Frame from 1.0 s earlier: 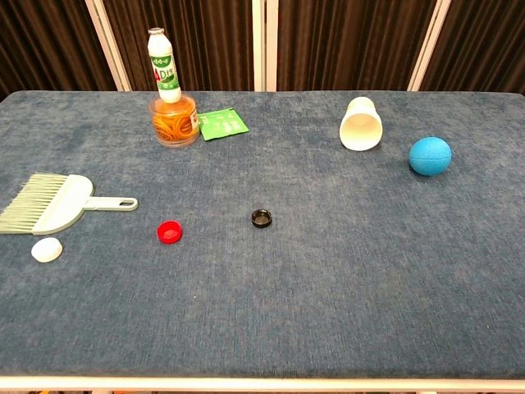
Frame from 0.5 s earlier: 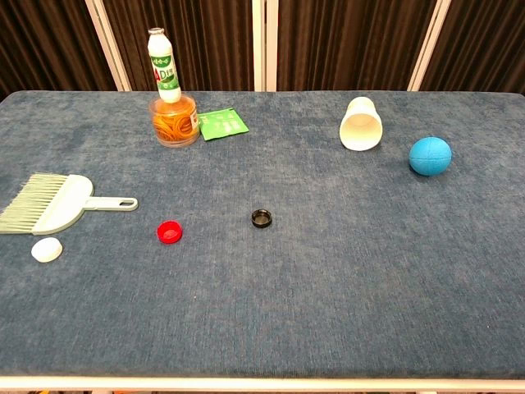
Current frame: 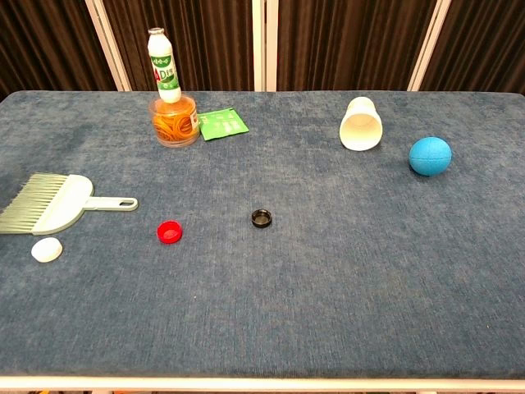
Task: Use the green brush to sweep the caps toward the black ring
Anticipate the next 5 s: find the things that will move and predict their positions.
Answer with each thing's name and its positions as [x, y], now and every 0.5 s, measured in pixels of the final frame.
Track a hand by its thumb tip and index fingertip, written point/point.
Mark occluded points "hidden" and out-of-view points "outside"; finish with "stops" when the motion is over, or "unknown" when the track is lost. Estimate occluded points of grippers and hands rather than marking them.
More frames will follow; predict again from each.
pale green brush: [57, 204] [57, 204] [57, 204] [57, 204] [57, 206] [55, 212] [34, 187] [24, 188] [55, 223] [121, 205] [188, 191]
red bottle cap: [169, 232] [169, 232] [169, 232] [169, 232] [169, 232] [169, 232] [169, 232] [169, 232] [169, 232] [171, 233] [184, 235]
five-fingered robot hand: outside [54, 167]/[74, 126] [98, 213]/[118, 178] [107, 218]/[121, 188] [103, 216]/[117, 191] [105, 216]/[113, 196] [78, 175]/[83, 155] [61, 161]/[60, 143] [89, 186]/[84, 169] [153, 171]/[148, 155] [222, 159]/[216, 143]

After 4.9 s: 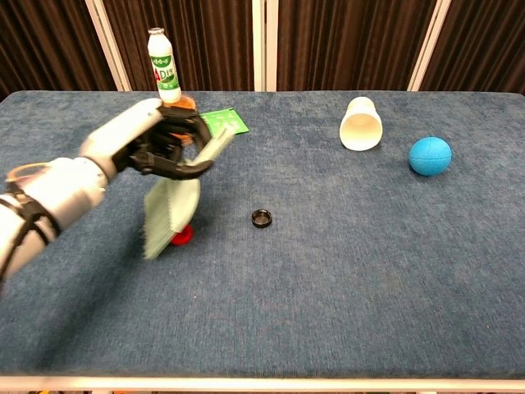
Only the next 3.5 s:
pale green brush: [178, 195] [230, 176] [179, 187] [212, 203] [236, 185] [216, 158] [122, 197] [123, 199]
white bottle cap: hidden [189, 223] [189, 223] hidden hidden [244, 209] stops
red bottle cap: [180, 234] [197, 239] [197, 239] [206, 237] [235, 230] [244, 227] stops
five-fingered robot hand: [211, 163]/[205, 148] [265, 140]/[258, 126] [214, 151]/[208, 135] [250, 168]/[244, 153] [274, 148]/[266, 135] [249, 126]/[245, 106] [150, 186]/[168, 158] outside

